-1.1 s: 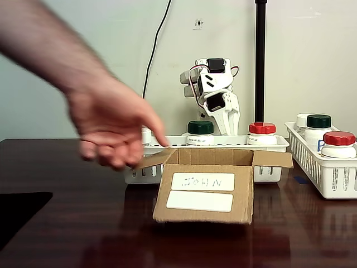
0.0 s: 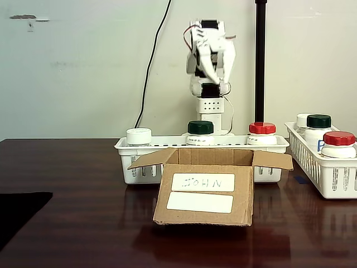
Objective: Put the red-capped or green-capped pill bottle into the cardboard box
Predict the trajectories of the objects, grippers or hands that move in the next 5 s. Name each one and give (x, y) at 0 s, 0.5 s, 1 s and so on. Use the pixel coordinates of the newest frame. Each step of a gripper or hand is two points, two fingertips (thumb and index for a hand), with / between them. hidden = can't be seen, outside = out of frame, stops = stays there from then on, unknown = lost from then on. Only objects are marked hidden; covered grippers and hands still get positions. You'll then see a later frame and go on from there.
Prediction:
cardboard box labeled JOHN: (207, 186) (207, 186) (207, 186) (207, 186) (207, 186) (207, 186) (207, 186) (207, 186) (207, 186) (203, 187) (196, 189)
green-capped pill bottle: (200, 149) (200, 149) (200, 147) (196, 143) (190, 166) (190, 166) (190, 166) (190, 166) (190, 166) (186, 167) (179, 168)
red-capped pill bottle: (338, 162) (338, 162) (338, 162) (338, 162) (338, 162) (338, 162) (323, 157) (285, 146) (247, 135) (227, 142) (220, 162)
white robot gripper: (218, 83)/(225, 83) (243, 63)/(278, 66) (299, 83)/(336, 85) (319, 122)/(354, 121) (328, 140)/(356, 136) (332, 145)/(356, 140) (317, 144)/(342, 140) (274, 133)/(304, 132) (231, 122)/(267, 125) (209, 117)/(251, 121) (201, 115)/(249, 120)
human hand: outside (152, 98)/(151, 105) (201, 135)/(214, 128) (187, 123)/(208, 115) (171, 125)/(196, 108) outside outside outside (153, 158)/(150, 170) (149, 158)/(146, 170) (142, 159)/(140, 172)

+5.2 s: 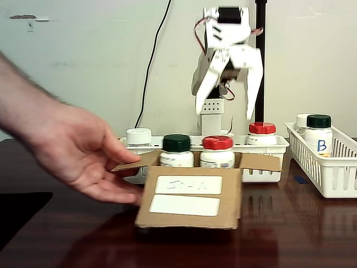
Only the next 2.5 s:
cardboard box labeled JOHN: (193, 189) (80, 187) (10, 184) (7, 182) stops
red-capped pill bottle: (218, 170) (84, 169) (4, 169) hidden hidden hidden
white robot gripper: (198, 114)/(249, 119) (221, 79)/(245, 82) (237, 70)/(244, 71) (240, 96)/(247, 96) (241, 118)/(248, 118) (242, 141)/(249, 140)

